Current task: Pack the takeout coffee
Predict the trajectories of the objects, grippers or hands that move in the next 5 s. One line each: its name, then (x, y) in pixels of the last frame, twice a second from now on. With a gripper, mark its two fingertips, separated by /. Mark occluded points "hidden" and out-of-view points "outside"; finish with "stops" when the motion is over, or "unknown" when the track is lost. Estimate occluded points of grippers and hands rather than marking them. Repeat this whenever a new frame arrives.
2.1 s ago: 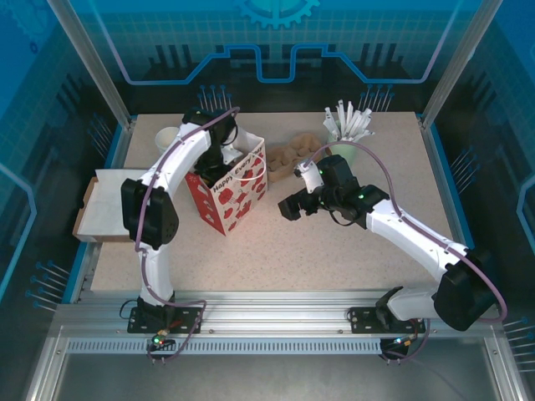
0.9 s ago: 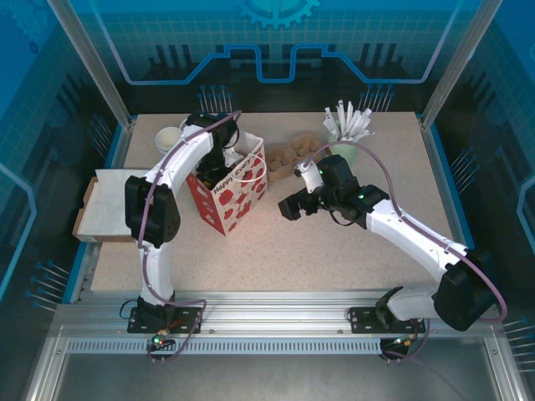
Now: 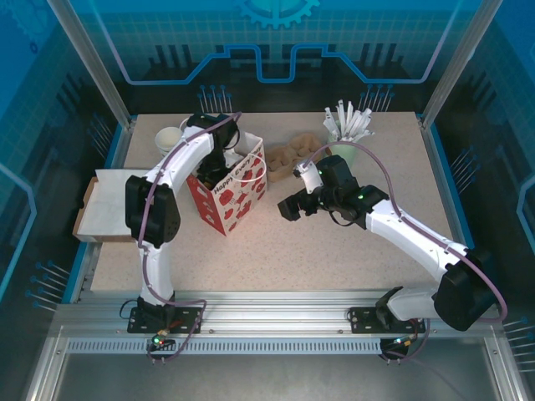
white paper-wrapped straw: (353, 129) (353, 129) (353, 129) (353, 129) (353, 129) (353, 129) (353, 129) (352, 130) (352, 131) (355, 123) (297, 129)
robot's left gripper: (214, 190)/(229, 197) (213, 189)/(231, 198) (213, 183)/(233, 193) (213, 166)/(233, 176) (210, 145)/(232, 156) (224, 138)/(245, 142) (224, 146)/(244, 149) (225, 146)/(244, 150) (226, 147)/(245, 152) (223, 150)/(243, 155) (198, 154)/(223, 157)
robot's right gripper: (281, 205)/(305, 190) (281, 205)/(304, 190) (281, 205)/(304, 190) (281, 205)/(304, 191) (281, 203)/(305, 187) (322, 153)/(353, 146) (348, 133)/(365, 133) (347, 135)/(356, 135) (350, 136)/(352, 136) (368, 116)/(369, 116) (328, 114)/(329, 114)

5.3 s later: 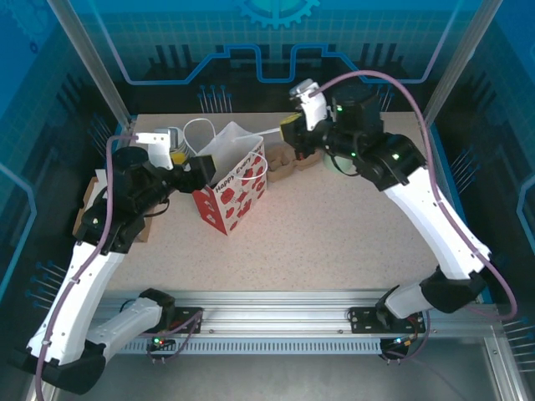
robot's left gripper: (184, 155)/(211, 157) (183, 163)/(210, 164) (186, 167)/(212, 168) (164, 169)/(188, 163) (126, 196)/(140, 176) (125, 192)/(140, 174) (136, 190)/(153, 176) (140, 191)/(153, 180) (140, 193)/(155, 180) (143, 190)/(154, 181) (144, 188)/(152, 181)
robot's right gripper: (282, 125)/(282, 125) (256, 131)/(257, 130) (246, 141)/(261, 130) (277, 181)/(297, 164) (271, 200)/(289, 182) (274, 214)/(291, 196) stops

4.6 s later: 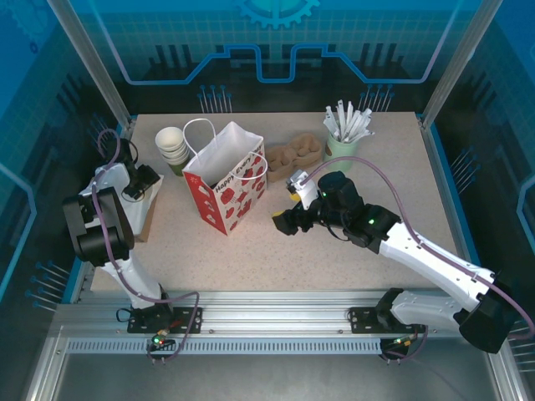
white paper napkin: (118, 202) (118, 201) (116, 199) (113, 168) (140, 139) (195, 119) (221, 124) (222, 136) (224, 139) stops
robot's left gripper: (143, 190)/(154, 181) (143, 187)/(150, 181) (144, 183)/(146, 182) (111, 149)/(111, 149) (113, 96)/(114, 96) (199, 85)/(199, 85) (215, 92)/(215, 92) (214, 109)/(214, 109) (211, 102)/(212, 103) (212, 106)/(212, 106) (209, 124)/(210, 125)
robot's right gripper: (274, 215)/(291, 197) (273, 216)/(290, 198) (273, 216)/(289, 198) (273, 216)/(290, 198) (280, 212)/(298, 195) (284, 208)/(303, 191) (284, 208)/(303, 191) (284, 209)/(303, 191) (282, 210)/(301, 192) stops

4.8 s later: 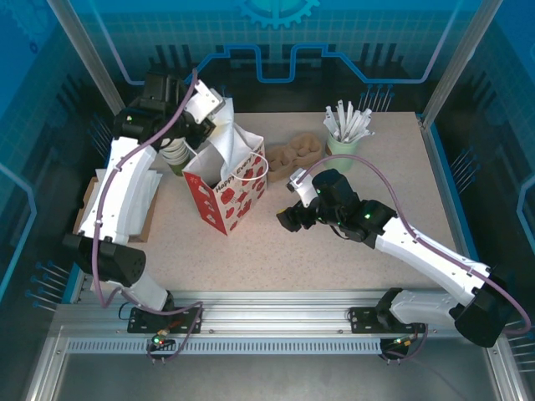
white paper napkin: (227, 140) (225, 140) (222, 140) (221, 138) (232, 125) (229, 140) (225, 159) (229, 160) (229, 162) stops
robot's left gripper: (212, 124)/(212, 125) (205, 109)/(206, 110) (211, 110)/(212, 111) (221, 114)/(222, 114) (219, 100)/(220, 101) (216, 114)/(216, 114) (205, 134)/(213, 144) (207, 144)/(224, 155) (224, 160)/(234, 165) (220, 166)/(226, 169) (204, 149)/(223, 156)

